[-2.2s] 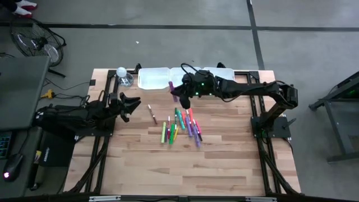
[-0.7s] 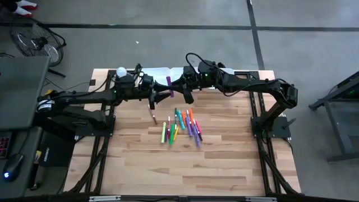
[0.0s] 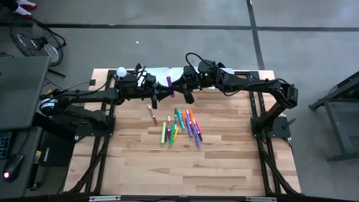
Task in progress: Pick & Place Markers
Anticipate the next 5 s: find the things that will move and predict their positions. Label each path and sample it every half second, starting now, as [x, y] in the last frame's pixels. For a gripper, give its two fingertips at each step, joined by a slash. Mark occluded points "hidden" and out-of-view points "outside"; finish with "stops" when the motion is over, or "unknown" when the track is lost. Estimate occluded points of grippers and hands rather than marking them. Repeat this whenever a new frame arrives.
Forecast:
dark purple marker: [171, 87] [171, 87] [170, 84] [169, 82] [158, 75] [153, 74] [155, 78] [156, 79] [157, 81] [156, 84] [156, 86]
robot's left gripper: [173, 90]/[174, 92] [173, 90]/[174, 92] [173, 90]/[174, 92] [172, 85]/[173, 86] [158, 75]/[159, 77] [152, 75]/[153, 77] [148, 75]/[149, 77] [153, 76]/[154, 78] [152, 80]/[152, 82] [151, 80]/[153, 84] [156, 81]/[158, 85]
robot's right gripper: [169, 87]/[169, 85] [169, 87]/[169, 85] [169, 87]/[169, 82] [186, 71]/[189, 65] [202, 73]/[206, 68] [206, 74]/[210, 68] stops

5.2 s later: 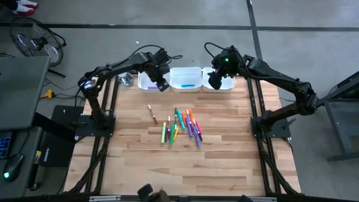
robot's left gripper: [162, 82]/[164, 85] [172, 94]/[173, 97] [160, 103]/[162, 105] [150, 108]/[153, 109] [149, 109]/[152, 111] [149, 109]/[151, 110] [149, 109]/[152, 110] [150, 107]/[151, 110] [154, 109]/[151, 111] [154, 111]/[151, 113] [151, 114]/[150, 115]
robot's right gripper: [207, 74]/[211, 68] [208, 74]/[212, 68] [208, 73]/[212, 68] [208, 73]/[212, 68] [208, 76]/[212, 70] [211, 80]/[215, 74] [211, 81]/[216, 76] [212, 81]/[215, 76] [211, 80]/[215, 74] [211, 80]/[215, 75] [213, 82]/[217, 77]

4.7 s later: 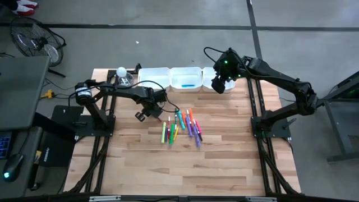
brown and white pen: [155, 114] [156, 114] [161, 115] [173, 109] [185, 97] [191, 91] [194, 90] [195, 89] [202, 84] [210, 79] [217, 75]
robot's left gripper: [152, 113]/[150, 115] [151, 115]/[151, 115] [158, 114]/[157, 114] [168, 109]/[168, 109] [187, 94]/[186, 94] [190, 90]/[190, 91] [193, 92]/[193, 93] [193, 92]/[193, 93] [191, 85]/[190, 92] [169, 84]/[170, 91] [167, 83]/[169, 90]
robot's right gripper: [211, 80]/[215, 75] [214, 90]/[218, 85] [204, 107]/[206, 102] [198, 114]/[200, 108] [195, 106]/[197, 99] [192, 93]/[195, 86] [192, 92]/[193, 88] [192, 91]/[193, 90] [193, 90]/[194, 89] [202, 79]/[203, 79] [213, 72]/[214, 72]

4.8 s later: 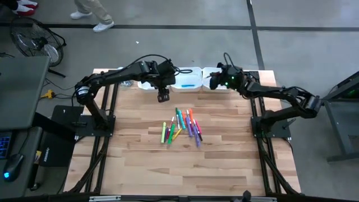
robot's left gripper: [167, 85]/[168, 92] [172, 77]/[173, 84] [174, 58]/[176, 65] [174, 55]/[176, 62] [175, 54]/[177, 61] [175, 54]/[177, 62] [172, 57]/[175, 64] [167, 67]/[169, 74] [167, 88]/[169, 95] [157, 102]/[160, 109] [149, 100]/[151, 107]
robot's right gripper: [210, 73]/[210, 73] [215, 73]/[216, 73] [217, 75]/[217, 75] [216, 75]/[217, 75] [214, 75]/[218, 76] [213, 73]/[217, 73] [209, 67]/[214, 65] [206, 76]/[210, 73] [202, 91]/[206, 87] [200, 105]/[204, 100] [196, 122]/[200, 119]

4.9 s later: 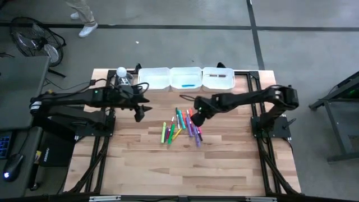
pink highlighter: [198, 127] [198, 127] [200, 127] [201, 127] [202, 126] [204, 125] [203, 120] [197, 108] [190, 95] [189, 87] [189, 80]
robot's right gripper: [196, 120]/[200, 116] [197, 127]/[201, 124] [197, 127]/[201, 124] [202, 128]/[206, 124] [204, 128]/[207, 125] [205, 127]/[205, 127] [204, 122]/[205, 121] [196, 112]/[197, 112] [185, 94]/[186, 93] [185, 78]/[185, 78] [185, 80]/[186, 79]

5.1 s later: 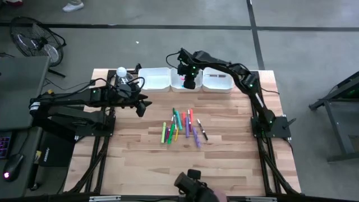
robot's left gripper: [148, 97]/[152, 102] [148, 97]/[152, 102] [148, 97]/[152, 102] [148, 97]/[152, 103] [150, 102]/[152, 108] [148, 105]/[149, 112] [148, 107]/[149, 114] stops
robot's right gripper: [186, 81]/[186, 80] [187, 83]/[187, 82] [188, 84]/[188, 81] [188, 79]/[190, 75] [190, 97]/[192, 94] [192, 118]/[195, 114] [195, 126]/[198, 122] [202, 125]/[206, 122] [199, 127]/[203, 124] [200, 130]/[204, 127] [200, 130]/[204, 128]

